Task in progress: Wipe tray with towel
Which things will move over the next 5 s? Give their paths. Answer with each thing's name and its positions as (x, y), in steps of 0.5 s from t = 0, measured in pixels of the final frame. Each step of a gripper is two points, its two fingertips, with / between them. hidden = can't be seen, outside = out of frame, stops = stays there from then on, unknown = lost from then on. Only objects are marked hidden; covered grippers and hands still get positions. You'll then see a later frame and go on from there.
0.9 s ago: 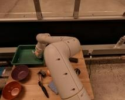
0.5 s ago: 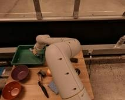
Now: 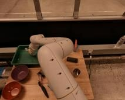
small blue-grey towel: (29, 52) (31, 56) (35, 57) (34, 57) (30, 58) (26, 58) (32, 57) (37, 54) (33, 53) (30, 54) (31, 54)
robot's right gripper: (31, 53)/(31, 53) (30, 57)/(30, 57) (36, 59)/(37, 59) (37, 55)/(38, 54) (31, 53)/(32, 53) (26, 59)/(27, 58) (32, 60)/(32, 59) (39, 55)/(39, 54) (35, 53)/(35, 53) (31, 55)/(31, 55) (29, 59)/(29, 58)

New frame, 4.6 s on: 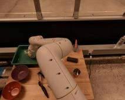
small blue-grey towel: (29, 54) (31, 54) (34, 54) (35, 54) (32, 57) (28, 59) (34, 56) (37, 54) (33, 53) (28, 56) (32, 57)
robot's right gripper: (30, 56)/(31, 55) (30, 60)/(30, 59) (36, 58)/(37, 58) (36, 55)/(37, 55) (31, 54)/(31, 54) (29, 60)/(30, 59) (35, 59)/(35, 58) (39, 55)/(39, 54) (35, 54)/(35, 53) (29, 57)/(29, 57) (34, 60)/(34, 60)

